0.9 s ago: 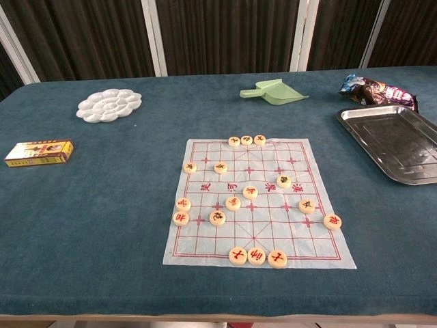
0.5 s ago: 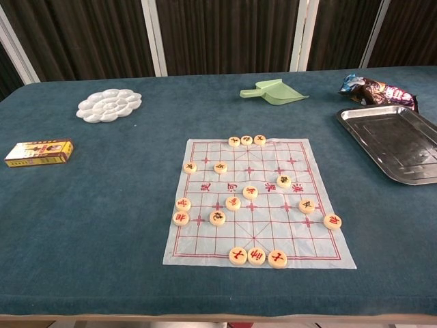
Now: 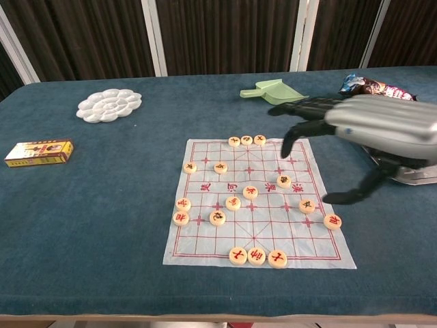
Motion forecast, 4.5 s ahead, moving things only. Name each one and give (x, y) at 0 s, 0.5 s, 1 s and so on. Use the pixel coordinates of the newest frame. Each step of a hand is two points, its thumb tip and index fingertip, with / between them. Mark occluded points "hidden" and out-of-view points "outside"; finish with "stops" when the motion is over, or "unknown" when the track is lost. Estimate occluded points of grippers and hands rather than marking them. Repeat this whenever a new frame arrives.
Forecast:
round wooden xiangqi piece with red horse character: (233, 203) (233, 203) (233, 203) (233, 201) (234, 201) (234, 200) (245, 180) (254, 173) (250, 180) (249, 182)
right five-fingered robot hand: (324, 199)/(283, 156) (261, 199)/(243, 179) (244, 212)/(231, 196) (236, 210)/(225, 197) (236, 207)/(225, 194) (235, 208)/(226, 195) (246, 187)/(239, 175) (254, 180)/(248, 168) (252, 185)/(243, 173) (254, 179)/(242, 165)

